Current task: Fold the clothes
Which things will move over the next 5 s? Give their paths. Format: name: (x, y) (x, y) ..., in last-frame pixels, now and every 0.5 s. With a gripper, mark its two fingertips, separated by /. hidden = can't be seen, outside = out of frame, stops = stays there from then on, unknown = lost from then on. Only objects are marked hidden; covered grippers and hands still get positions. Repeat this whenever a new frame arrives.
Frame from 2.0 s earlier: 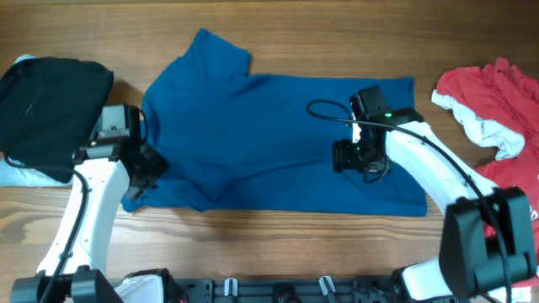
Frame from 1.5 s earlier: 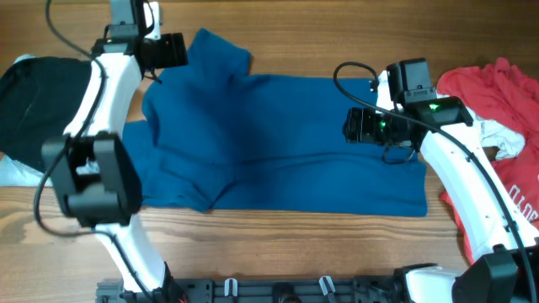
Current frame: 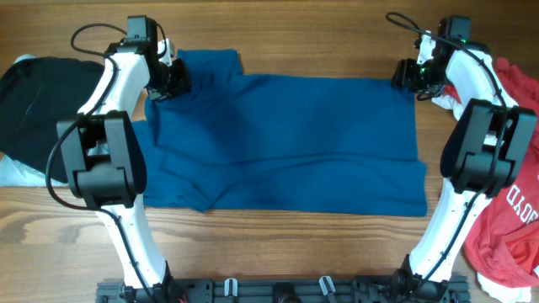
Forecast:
blue t-shirt: (268, 141) (268, 141) (269, 158) (268, 174) (268, 177) (268, 177) (268, 177) (273, 172) (304, 159) (281, 163) (276, 163)
robot's left gripper: (189, 88)/(189, 88) (190, 87)/(190, 87) (157, 108)/(157, 108) (145, 150)/(145, 150) (139, 184)/(147, 180) (153, 154)/(163, 150) (170, 178)/(179, 174) (165, 187)/(177, 181) (166, 160)/(180, 152) stops
robot's right gripper: (392, 83)/(414, 88) (402, 86)/(402, 86) (432, 97)/(432, 97) (434, 149)/(435, 149) (422, 167)/(433, 170) (410, 169)/(434, 177) (388, 170)/(421, 182) (389, 170)/(390, 171) (446, 122)/(447, 123) (347, 141)/(349, 141) (316, 142)/(336, 143)

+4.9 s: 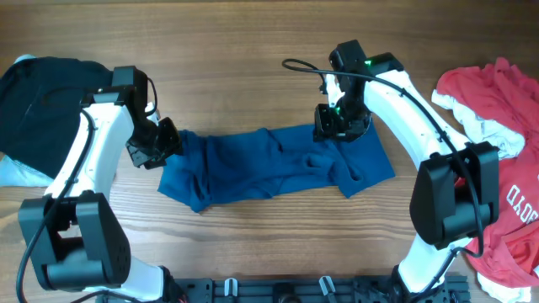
blue t-shirt: (276, 163) (275, 163) (274, 162) (273, 162) (272, 162) (273, 162) (276, 162) (230, 151) (230, 151) (244, 154) (243, 152)
robot's left gripper: (168, 162)/(182, 155) (169, 163)/(183, 155) (169, 163)/(183, 156) (169, 163)/(183, 155) (159, 170)/(190, 154) (183, 178)/(210, 171) (194, 175)/(207, 173) (137, 142)/(137, 141) (243, 131)/(244, 131) (241, 124)/(261, 125) (163, 134)/(187, 121)
robot's right gripper: (316, 140)/(332, 141) (325, 155)/(340, 155) (319, 135)/(319, 135) (298, 152)/(305, 151) (326, 147)/(337, 147) (335, 145)/(348, 145) (335, 147)/(348, 147) (381, 122)/(394, 125) (391, 123)/(404, 127) (382, 124)/(395, 126) (264, 135)/(281, 123)

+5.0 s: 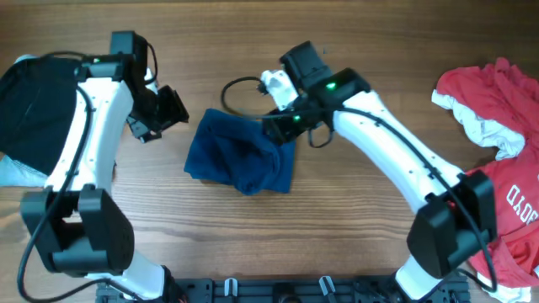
blue t-shirt: (243, 152) (243, 152) (244, 153) (244, 153) (244, 153) (248, 152) (262, 153) (262, 158) (259, 161) (253, 163) (250, 170)
robot's left gripper: (163, 134)/(187, 121) (187, 153)/(208, 143) (197, 158)/(217, 150) (196, 159)/(218, 151) (196, 159)/(218, 151) (196, 159)/(218, 151) (200, 161)/(222, 152) (198, 168)/(221, 158) (201, 199)/(220, 190) (194, 129)/(215, 121) (198, 199)/(216, 191)
robot's right gripper: (264, 135)/(281, 123) (265, 139)/(265, 138) (326, 133)/(332, 134) (272, 152)/(295, 149) (270, 147)/(293, 156) (290, 134)/(290, 134) (325, 143)/(333, 144) (275, 165)/(284, 163) (311, 139)/(322, 138) (284, 135)/(296, 134) (286, 174)/(298, 173)

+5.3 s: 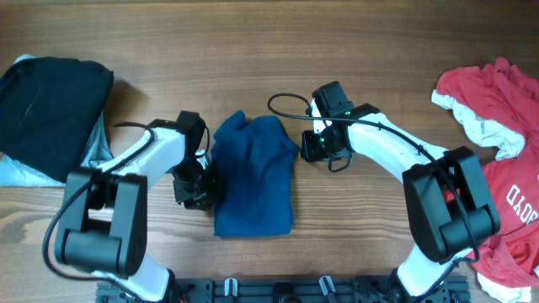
blue t-shirt: (253, 176) (253, 176) (234, 163) (181, 132) (70, 85) (63, 103) stops
robot's left gripper: (207, 209)/(223, 202) (184, 153)/(214, 135) (239, 156)/(247, 153) (160, 107)/(162, 106) (28, 81)/(30, 79) outside/(9, 102) (88, 83)/(118, 61) (180, 150)/(219, 144) (131, 158)/(180, 153) stops
robot's right gripper: (304, 157)/(316, 156) (310, 150)/(326, 149) (311, 153)/(327, 152) (311, 153)/(327, 152) (312, 156)/(328, 155) (313, 157)/(329, 156) (298, 145)/(334, 144) (321, 99)/(360, 101) (380, 147)/(426, 150) (379, 158)/(425, 162) (389, 168)/(435, 171)

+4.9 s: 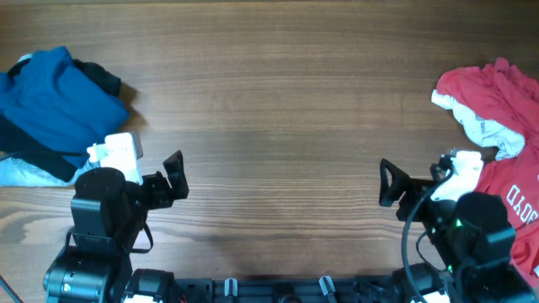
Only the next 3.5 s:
robot's left gripper: (129, 160)/(179, 154) (129, 159)/(179, 154) (129, 159)/(179, 154) (129, 159)/(179, 154) (125, 192)/(172, 184) (143, 159)/(186, 159) (150, 160)/(193, 163) (150, 160)/(193, 163)
robot's right gripper: (384, 162)/(430, 166) (389, 162)/(433, 161) (373, 158)/(416, 153) stops

